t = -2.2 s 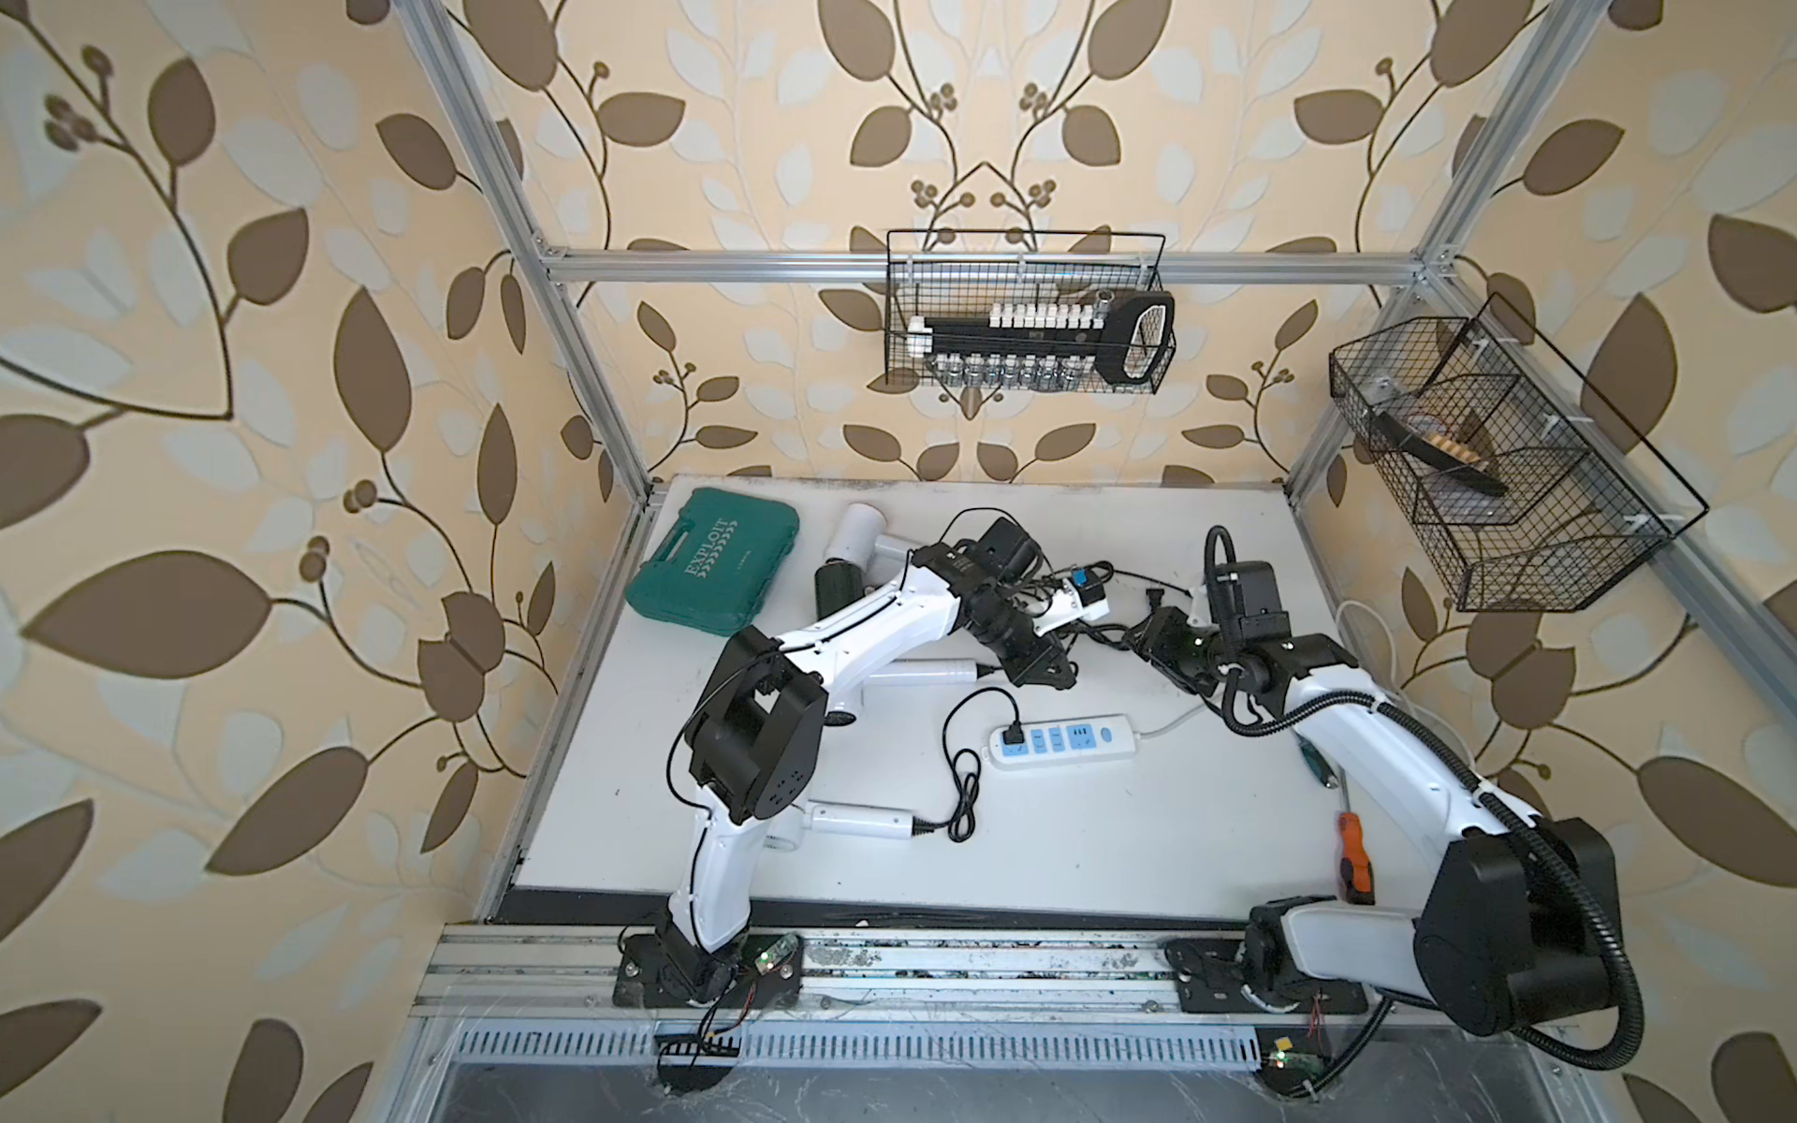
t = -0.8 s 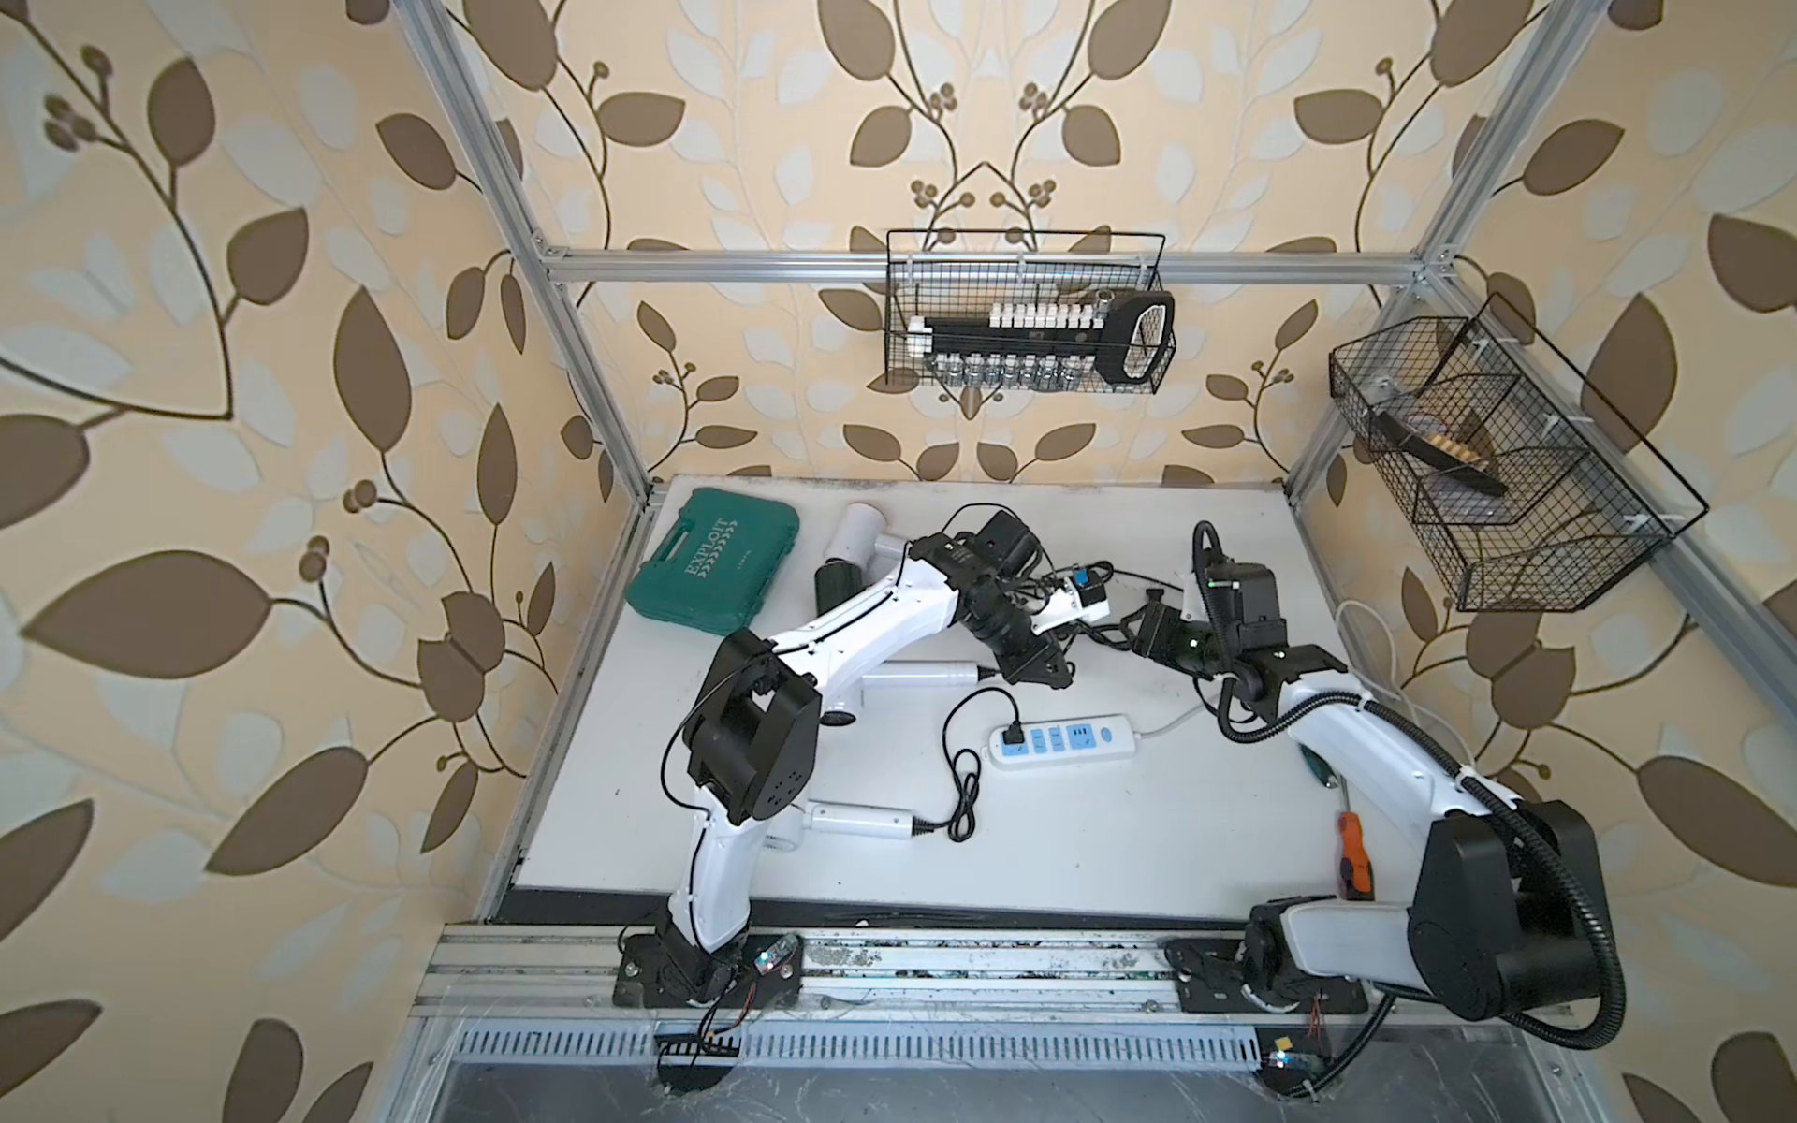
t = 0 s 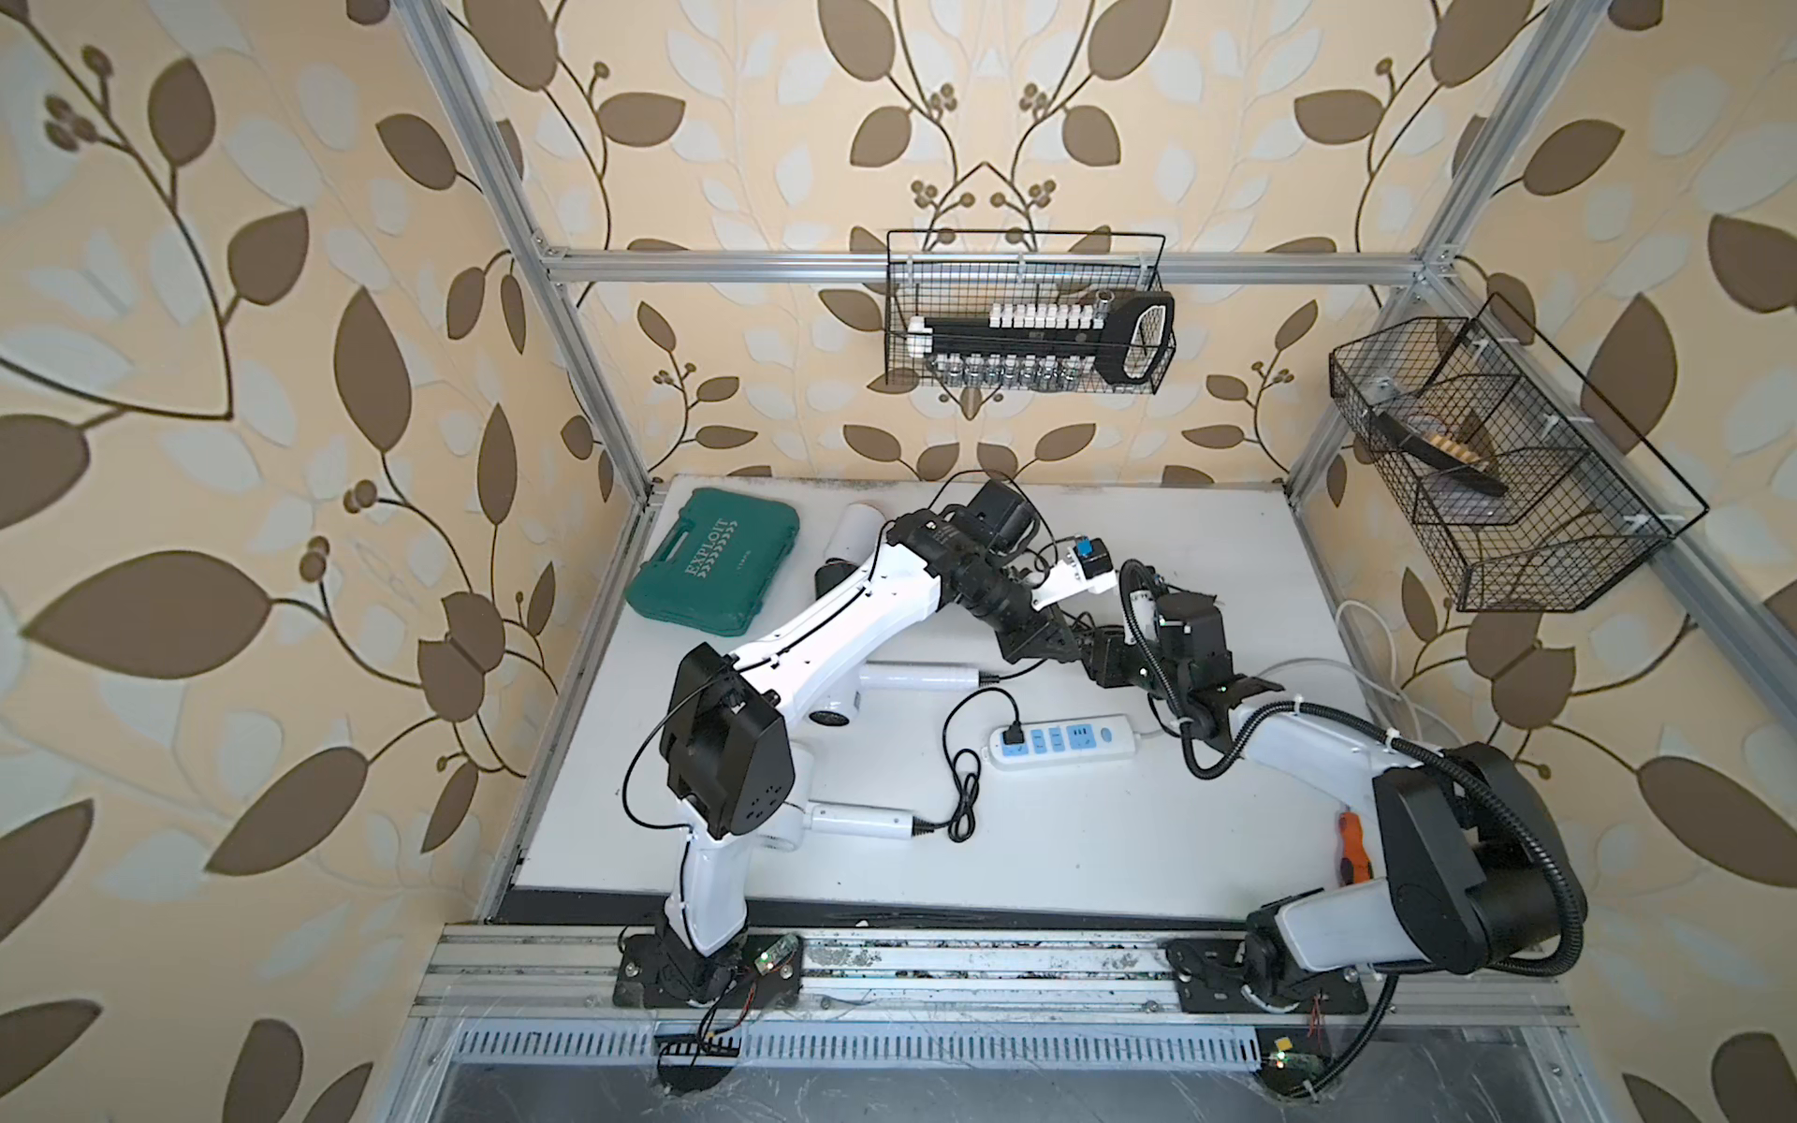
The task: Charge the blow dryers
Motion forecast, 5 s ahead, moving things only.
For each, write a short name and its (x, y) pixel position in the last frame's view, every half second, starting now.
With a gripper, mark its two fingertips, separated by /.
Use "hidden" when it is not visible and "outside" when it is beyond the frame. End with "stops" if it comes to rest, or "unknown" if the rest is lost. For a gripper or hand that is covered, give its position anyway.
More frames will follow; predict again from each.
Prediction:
black plug of white blow dryer: (1098, 643) (1098, 643) (1099, 648) (1087, 671) (1058, 696) (1048, 712) (1051, 715) (1057, 709) (1061, 694) stops
robot's left gripper: (1076, 656)/(1076, 657) (1080, 646)/(1081, 647) (1075, 641)/(1075, 642) (1040, 594)/(1041, 596) (1000, 608)/(1029, 627) (962, 638)/(992, 657) (953, 670)/(980, 690) (957, 714)/(984, 729) (998, 770)/(1028, 782) (1007, 771)/(1037, 778) (1002, 751)/(1032, 757)
robot's right gripper: (1072, 639)/(1098, 637) (1069, 632)/(1089, 630) (1086, 635)/(1088, 635) (1085, 658)/(1088, 657) (1052, 692)/(1054, 691) (1033, 710)/(1034, 707) (1045, 725)/(1045, 721) (1042, 726)/(1042, 723) (1044, 690)/(1045, 687) (1057, 701)/(1058, 698) (1054, 701)/(1055, 698)

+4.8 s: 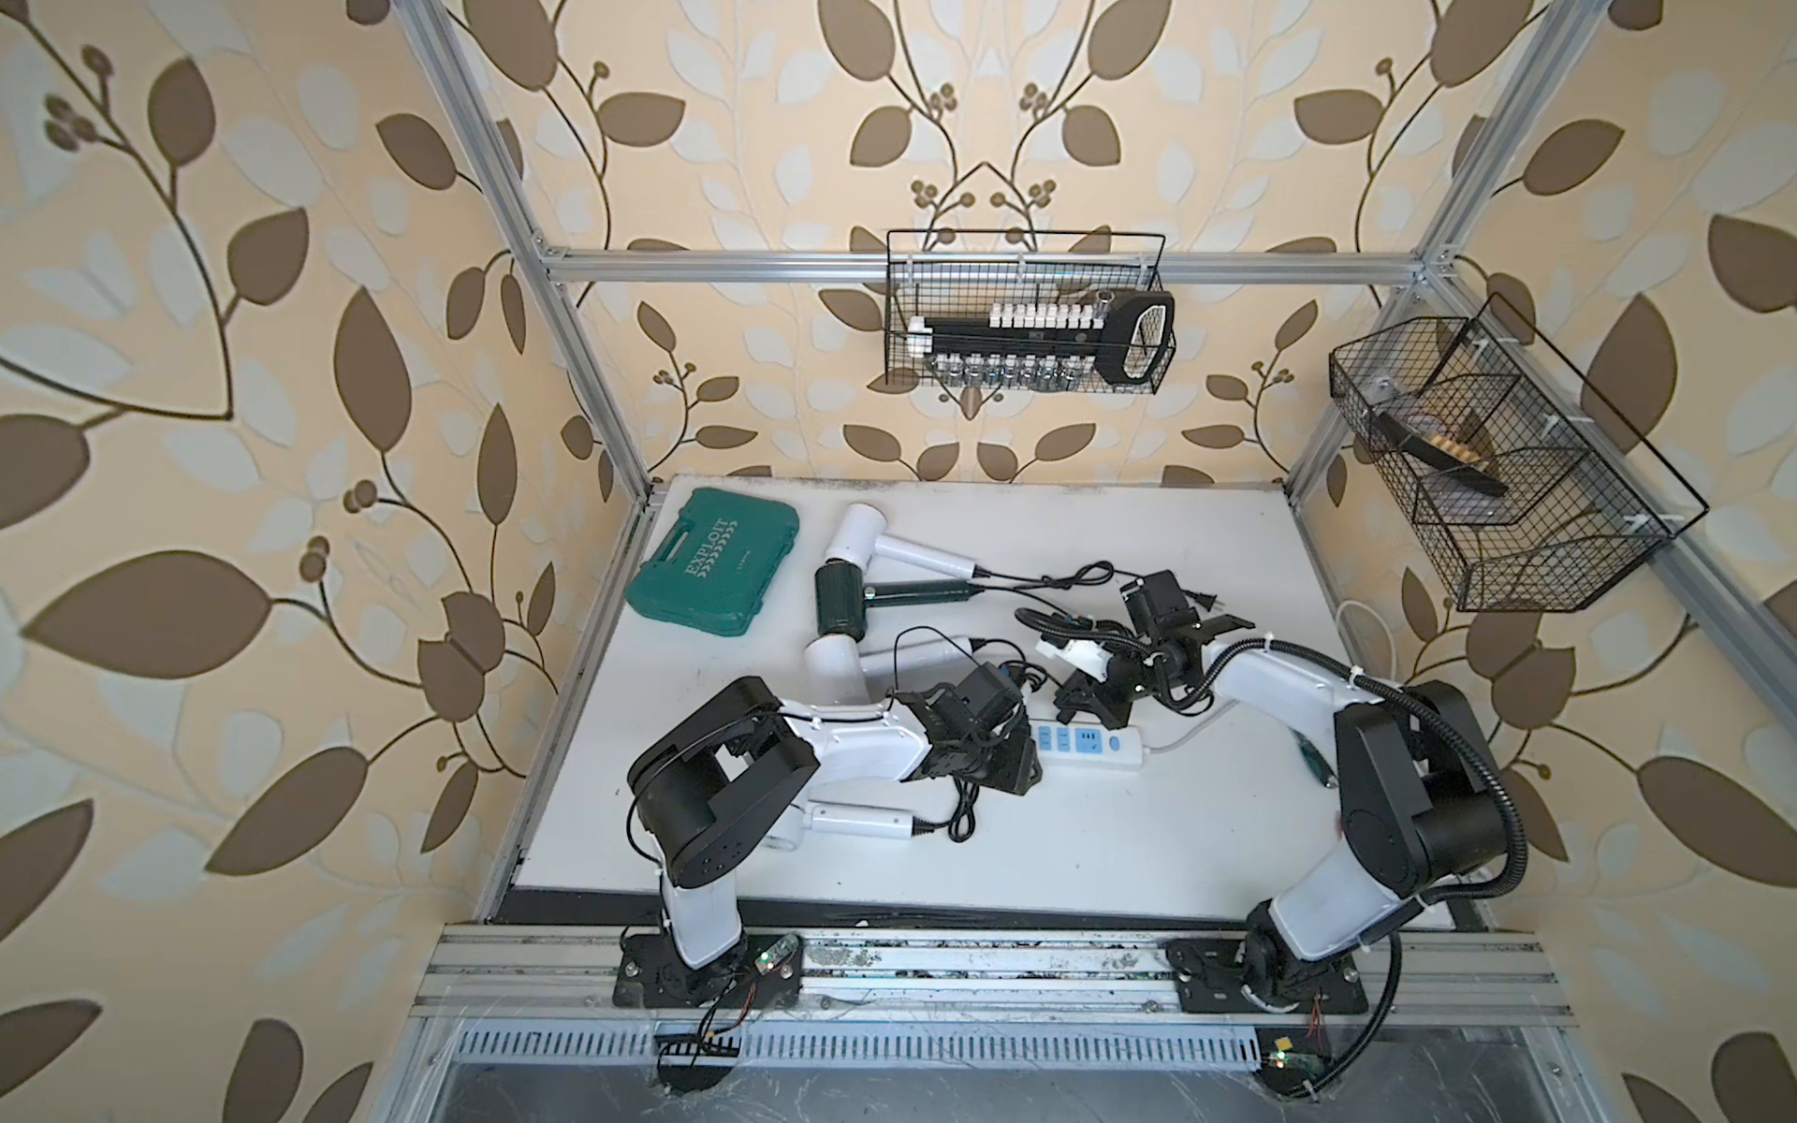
robot's left gripper: (1006, 765)/(1036, 772) (997, 733)/(1026, 738) (1002, 710)/(1032, 715) (981, 690)/(1013, 697) (941, 700)/(973, 707) (933, 696)/(965, 703) (933, 695)/(965, 702) (934, 694)/(966, 702) (934, 693)/(966, 701) (931, 695)/(965, 703) (944, 675)/(980, 684)
robot's right gripper: (1057, 702)/(1057, 700) (1050, 696)/(1052, 693) (1051, 682)/(1053, 679) (1036, 703)/(1037, 701) (1027, 709)/(1028, 706) (1027, 713)/(1028, 710) (1034, 710)/(1035, 708) (1044, 717)/(1045, 714) (1041, 716)/(1042, 713) (1045, 731)/(1056, 707) (1082, 652)/(1135, 624)

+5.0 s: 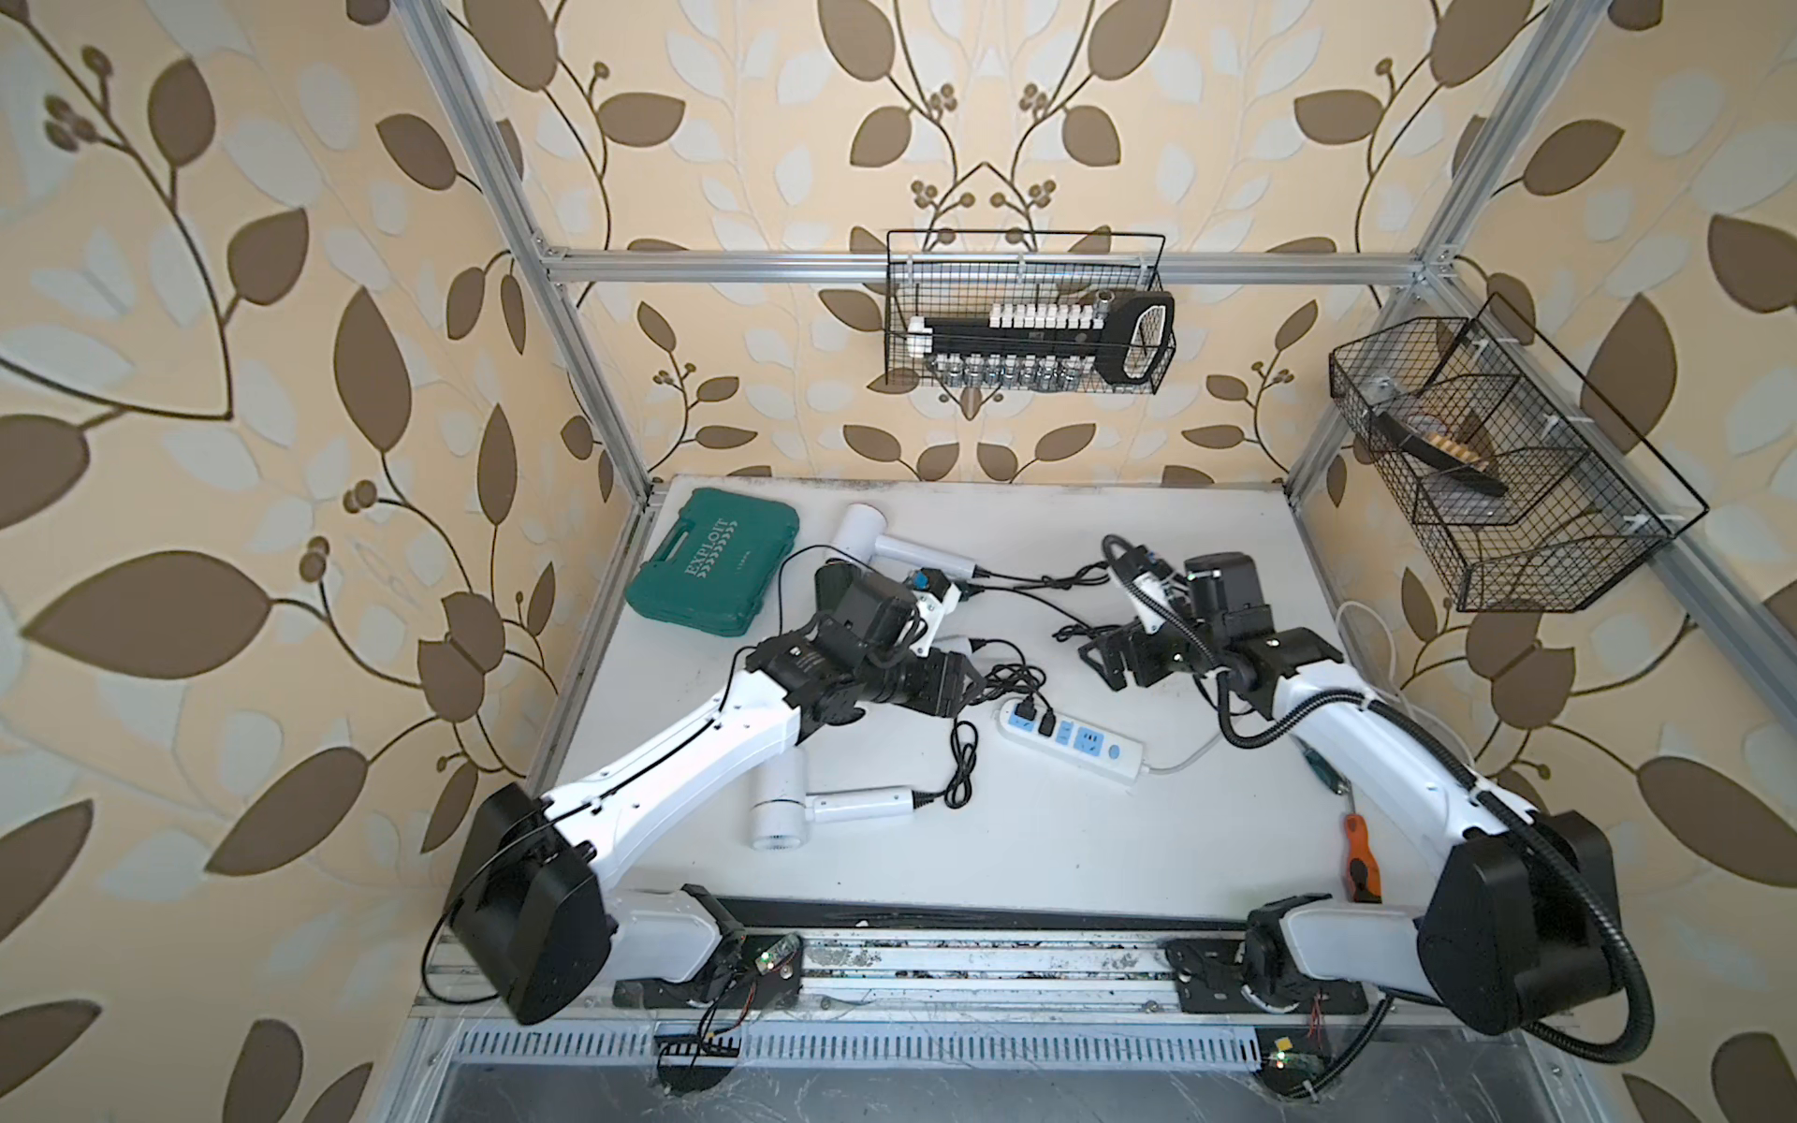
robot's left gripper: (944, 675)/(980, 684) (1082, 603)/(1114, 624) (1089, 610)/(1128, 632) (1077, 639)/(1112, 654) (1070, 644)/(1106, 660) (1073, 588)/(1111, 606) (1049, 602)/(1086, 620) (1056, 599)/(1087, 625) (1065, 593)/(1095, 617) (1041, 630)/(1074, 651) (1041, 629)/(1074, 650)
robot's right gripper: (1082, 652)/(1135, 624) (1164, 618)/(1210, 654) (1182, 610)/(1229, 648) (1162, 621)/(1214, 652) (1126, 617)/(1162, 625) (1128, 624)/(1163, 627) (1144, 633)/(1146, 633) (1140, 585)/(1142, 585) (1130, 601)/(1161, 611) (1128, 605)/(1157, 607) (1138, 611)/(1146, 612)

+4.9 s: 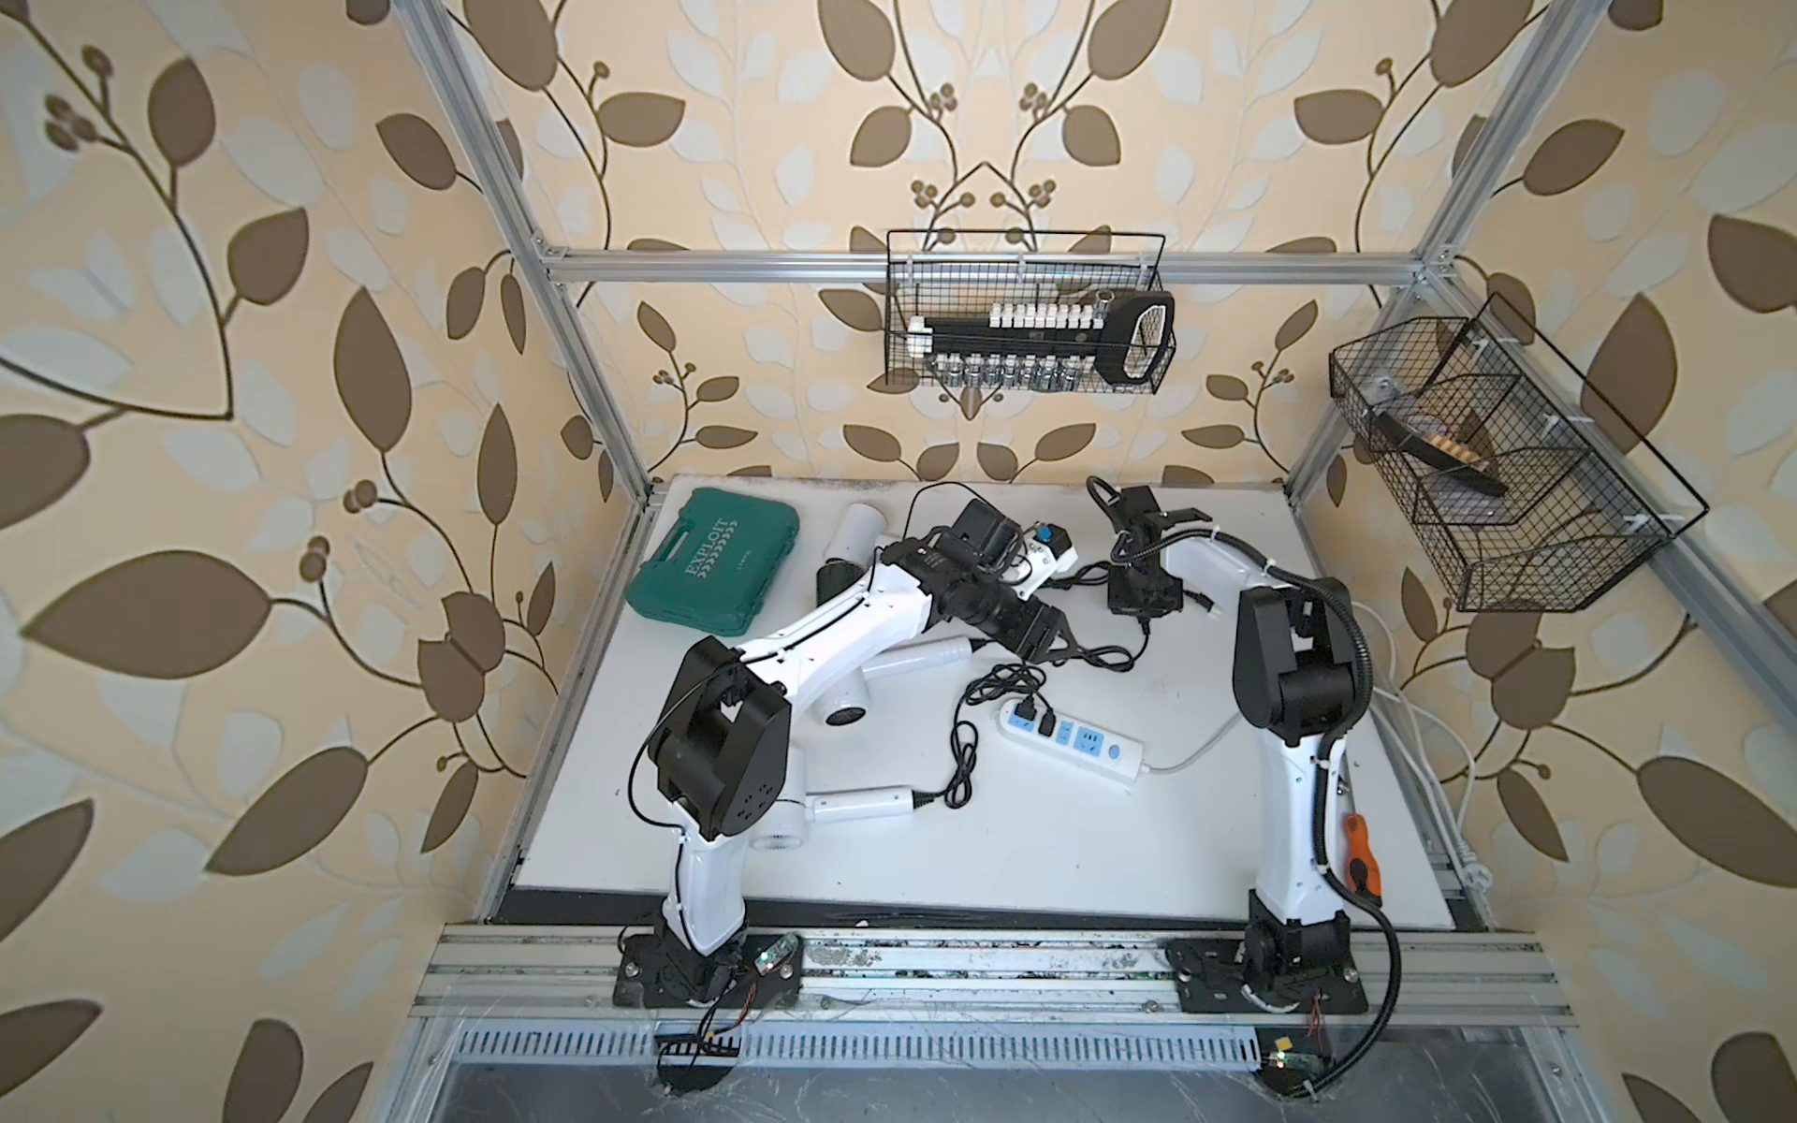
black plug of dark blow dryer: (1140, 612) (1142, 616) (1140, 606) (1138, 596) (1132, 608) (1123, 632) (1104, 670) (1088, 687) (1081, 692) stops
robot's left gripper: (1041, 629)/(1074, 650) (1062, 625)/(1091, 655) (1087, 609)/(1117, 647) (1089, 630)/(1114, 666) (1095, 631)/(1105, 645) (1079, 647)/(1081, 651) (1055, 658)/(1055, 663) (1034, 668)/(1032, 672) (1037, 646)/(1034, 650) (1032, 661)/(1030, 665) (1031, 664)/(1029, 668)
robot's right gripper: (1139, 611)/(1144, 611) (1143, 582)/(1154, 586) (1131, 582)/(1141, 587) (1135, 577)/(1144, 584) (1138, 574)/(1146, 582) (1143, 620)/(1179, 639) (1127, 638)/(1165, 637) (1089, 679)/(1101, 657) (1076, 699)/(1080, 673) (1067, 696)/(1069, 671) (1062, 701)/(1062, 695)

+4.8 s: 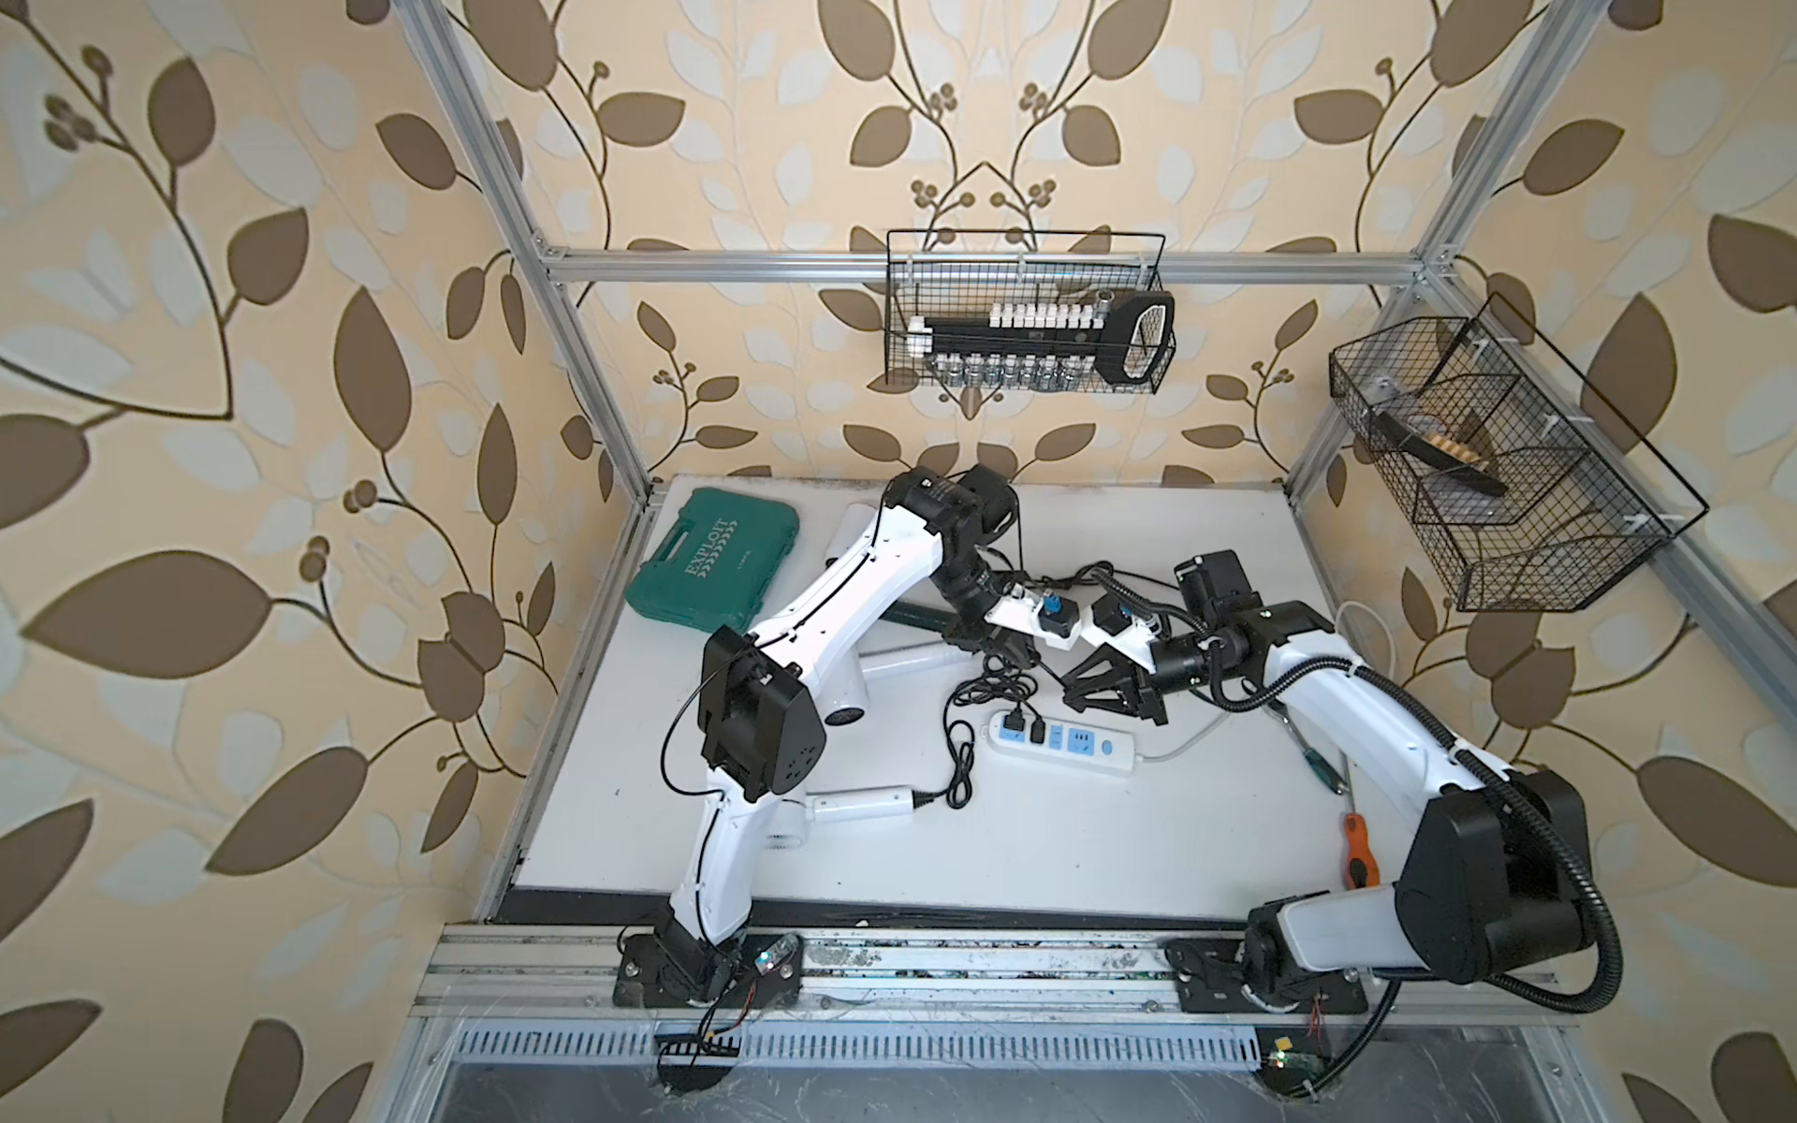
robot's left gripper: (1031, 664)/(1028, 668) (1032, 661)/(1030, 665) (1046, 592)/(1050, 623) (990, 651)/(1011, 673) (969, 684)/(992, 703) stops
robot's right gripper: (1064, 699)/(1063, 683) (1060, 702)/(1060, 699) (1063, 658)/(1066, 656) (1044, 685)/(1047, 684) (1064, 688)/(1067, 687) (1057, 699)/(1060, 698) stops

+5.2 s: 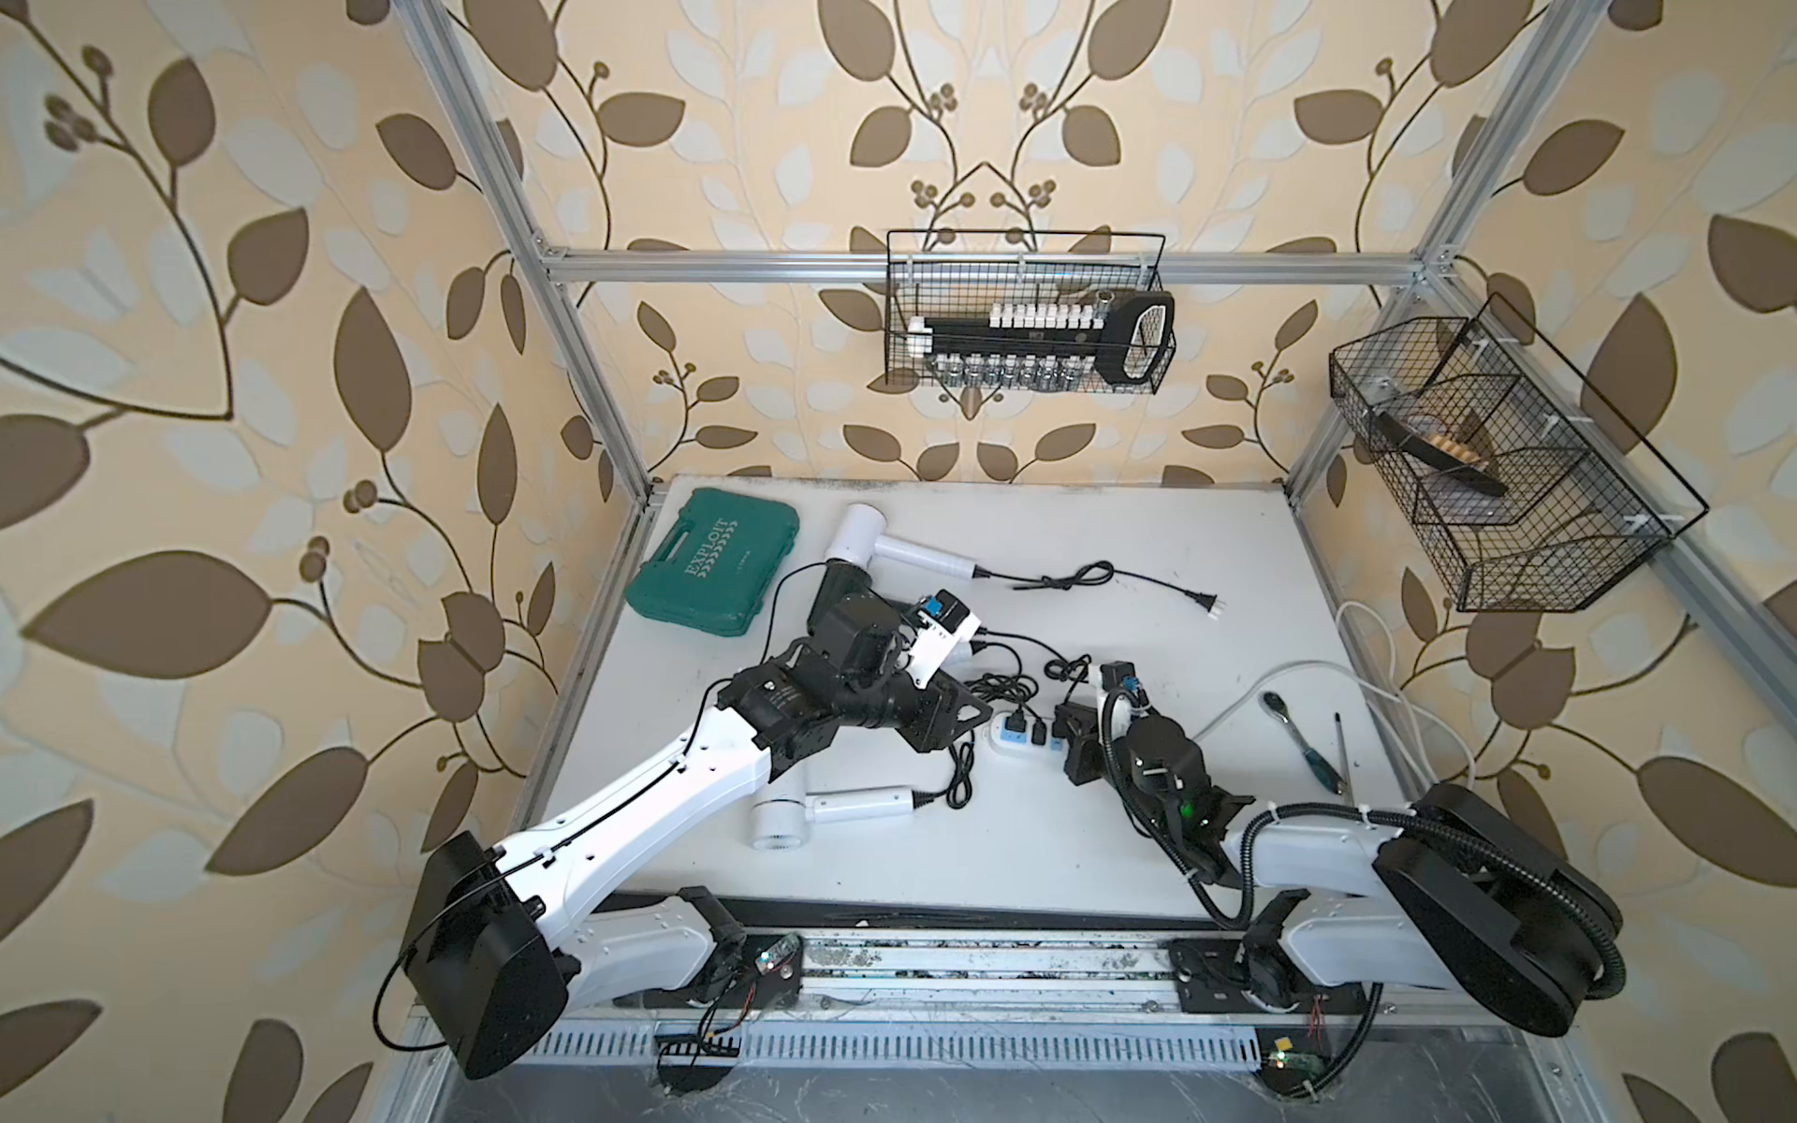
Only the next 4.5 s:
robot's right gripper: (1058, 710)/(1062, 709) (1055, 715)/(1058, 714) (1055, 718)/(1058, 717) (1051, 725)/(1054, 724) (1056, 735)/(1059, 734) (1051, 734)/(1054, 733) (1051, 735)/(1055, 734) (1037, 761)/(1100, 744) (1093, 733)/(1163, 734) (1141, 702)/(1208, 729)

